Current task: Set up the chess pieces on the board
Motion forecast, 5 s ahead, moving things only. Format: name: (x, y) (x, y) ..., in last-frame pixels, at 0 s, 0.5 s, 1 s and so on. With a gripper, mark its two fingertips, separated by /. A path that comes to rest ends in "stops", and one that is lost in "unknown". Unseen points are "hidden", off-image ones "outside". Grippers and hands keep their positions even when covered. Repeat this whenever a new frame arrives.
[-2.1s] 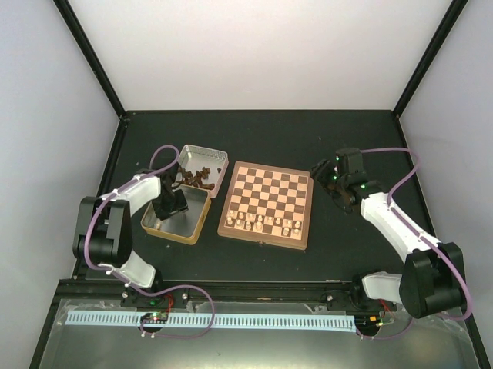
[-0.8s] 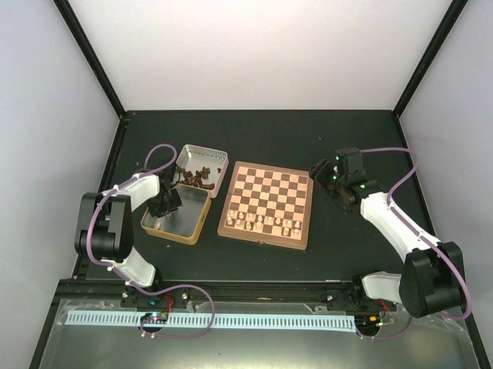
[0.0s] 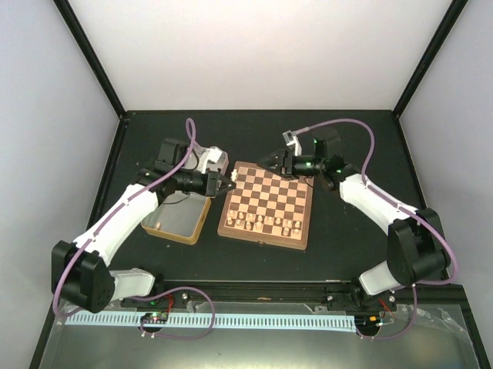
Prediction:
tall white chess piece: (234, 175) (241, 178) (242, 182) (242, 184) hidden hidden hidden hidden hidden hidden hidden
left gripper: (235, 186)/(235, 183) (241, 188)/(241, 184) (242, 191)/(242, 188) (242, 193)/(242, 186) (219, 197)/(223, 185) (213, 199)/(217, 187) stops
right gripper: (258, 161)/(259, 165) (245, 169)/(246, 174) (241, 173)/(243, 178) (239, 177)/(241, 180) (263, 193)/(265, 197) (268, 209)/(269, 213) (265, 216)/(268, 220) (263, 220)/(267, 224) stops

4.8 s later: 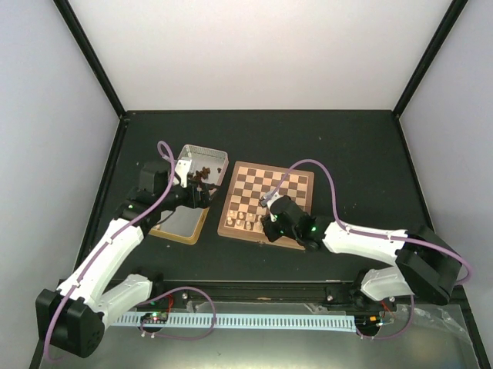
left gripper: (213, 199)/(220, 186) (211, 200)/(216, 187) (208, 201)/(213, 188) (205, 201)/(209, 190) (171, 220)/(186, 212) (156, 232)/(177, 227) (159, 236)/(174, 233) (162, 224)/(174, 221) (158, 209)/(169, 204) (150, 207)/(162, 192) (144, 216)/(157, 190)
right gripper: (262, 220)/(266, 226) (262, 217)/(266, 225) (262, 214)/(267, 224) (263, 211)/(268, 222) (263, 196)/(268, 208) (271, 177)/(275, 189) (280, 168)/(284, 181) (283, 166)/(286, 179) stops

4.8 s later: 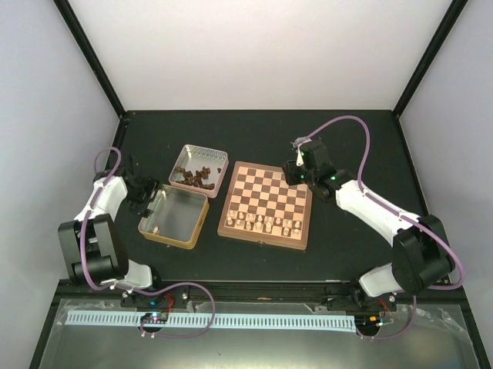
yellow metal tin: (173, 217) (166, 215) (158, 212) (152, 211) (148, 215) (149, 219) (157, 212) stops
white pawn: (156, 230) (147, 227) (138, 223) (131, 219) (127, 216) (131, 210) (140, 199) (144, 198) (146, 198) (146, 198) hidden
left gripper: (146, 214)/(160, 191) (141, 218)/(152, 189) (133, 213)/(144, 185) (130, 208)/(139, 183) (133, 205)/(140, 185) (145, 204)/(155, 187) (167, 196)/(180, 182) (151, 200)/(163, 185) (139, 203)/(150, 191) (141, 202)/(149, 194) (143, 201)/(148, 197)

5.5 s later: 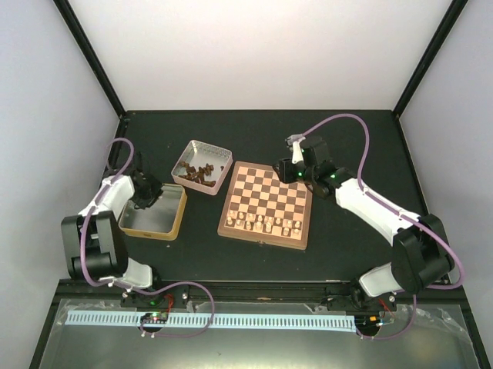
white pawn: hidden hidden hidden (242, 173) (239, 160) (240, 154) (243, 154) (249, 165) (257, 194) hidden hidden
left gripper: (156, 197)/(159, 193) (184, 191)/(187, 187) (213, 185)/(215, 181) (242, 178)/(242, 175) (240, 167)/(238, 163) (240, 159)/(237, 155) (241, 158)/(239, 154) (246, 169)/(246, 165) (257, 202)/(259, 198) (266, 224)/(270, 223) (268, 224)/(272, 222)
right gripper: (273, 165)/(278, 177) (262, 165)/(267, 175) (251, 164)/(255, 173) (239, 164)/(244, 171) (238, 154)/(242, 162) (242, 148)/(244, 157) (243, 148)/(246, 158) (260, 148)/(264, 160) (304, 157)/(311, 171) (327, 178)/(334, 190) (330, 182)/(336, 193)

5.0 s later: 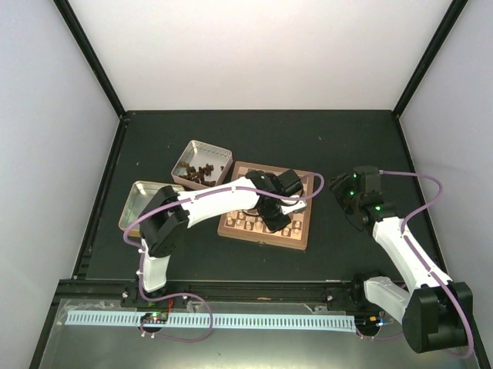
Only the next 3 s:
left gripper: (268, 224)/(273, 222) (267, 222)/(272, 221) (267, 222)/(273, 221) (267, 220)/(276, 220) (229, 195)/(241, 176) (182, 205)/(178, 184) (153, 193)/(117, 185)
right gripper: (330, 182)/(336, 194) (330, 182)/(336, 194) (330, 182)/(336, 194) (330, 184)/(336, 195) (335, 175)/(333, 190) (357, 176)/(370, 191) (382, 194)/(416, 204)

